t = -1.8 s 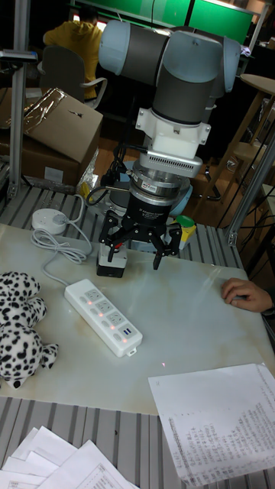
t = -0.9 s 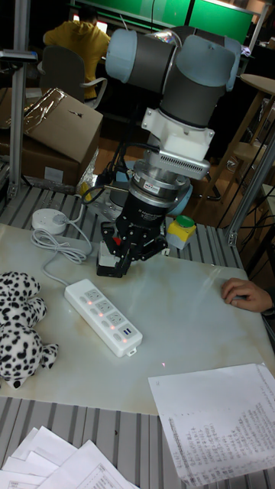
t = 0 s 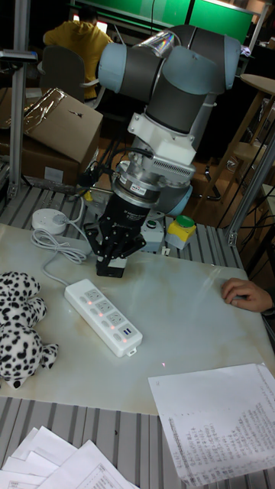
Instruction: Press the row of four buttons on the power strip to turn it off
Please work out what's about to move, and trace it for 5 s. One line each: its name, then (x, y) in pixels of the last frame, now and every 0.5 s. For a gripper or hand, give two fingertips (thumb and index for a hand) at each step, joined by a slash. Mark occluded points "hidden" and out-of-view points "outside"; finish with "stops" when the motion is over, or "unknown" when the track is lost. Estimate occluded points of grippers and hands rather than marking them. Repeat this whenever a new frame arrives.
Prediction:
white power strip: (103, 317) (103, 317) (103, 317) (103, 317) (103, 317) (103, 317) (103, 318) (100, 320) (97, 323) stops
black two-finger gripper: (99, 269)/(103, 270) (90, 266)/(95, 268) (86, 263)/(90, 265) (87, 264)/(91, 266) (87, 271)/(91, 272) (85, 283)/(89, 284) (83, 292)/(87, 294) (79, 297)/(83, 298) (76, 301)/(80, 303) (77, 302)/(81, 303) (82, 297)/(86, 299)
human hand on the left: (232, 303)/(226, 302) (232, 303)/(226, 302) (232, 303)/(226, 302) (232, 303)/(226, 302) (232, 303)/(226, 302) (212, 322)/(196, 314) (189, 343)/(164, 328) (177, 348)/(154, 337) (165, 353)/(143, 346) (160, 355)/(139, 350) (160, 355)/(139, 350)

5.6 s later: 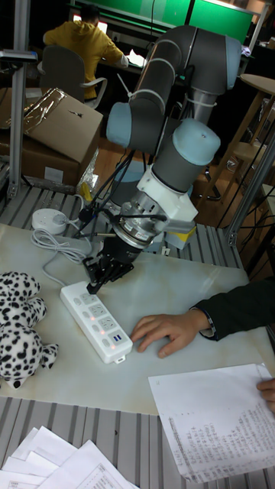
white power strip: (96, 322) (96, 322) (96, 322) (96, 321) (96, 318) (97, 316) stops
black two-finger gripper: (89, 292)/(93, 294) (87, 300)/(91, 302) (84, 308)/(88, 310) (87, 312)/(91, 314) (97, 312)/(101, 314) (108, 312)/(111, 314) (111, 314)/(115, 316) (104, 318)/(108, 319) (104, 320)/(108, 322) (103, 323)/(107, 324) (103, 323)/(107, 324)
human hand on the left: (160, 355)/(139, 350) (160, 363)/(137, 358) (161, 372)/(134, 365) (161, 375)/(134, 367) (160, 371)/(136, 361) (158, 367)/(139, 355) (158, 365)/(140, 352) (159, 367)/(139, 354) stops

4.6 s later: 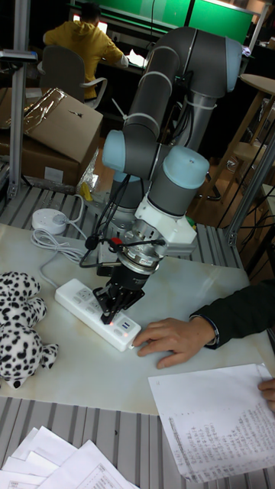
white power strip: (98, 314) (98, 314) (98, 314) (98, 314) (98, 314) (93, 310) (91, 308) stops
black two-finger gripper: (103, 323)/(107, 324) (103, 323)/(107, 324) (106, 319)/(110, 321) (109, 315)/(113, 317) (111, 311)/(115, 313) (116, 315)/(121, 317) (119, 319)/(123, 321) (114, 324)/(119, 326) (112, 324)/(116, 326) (113, 322)/(117, 323) (119, 317)/(123, 319)
human hand on the left: (158, 367)/(139, 354) (158, 367)/(139, 354) (158, 367)/(139, 354) (158, 367)/(139, 354) (158, 367)/(139, 354) (154, 358)/(136, 344) (152, 353)/(135, 339) stops

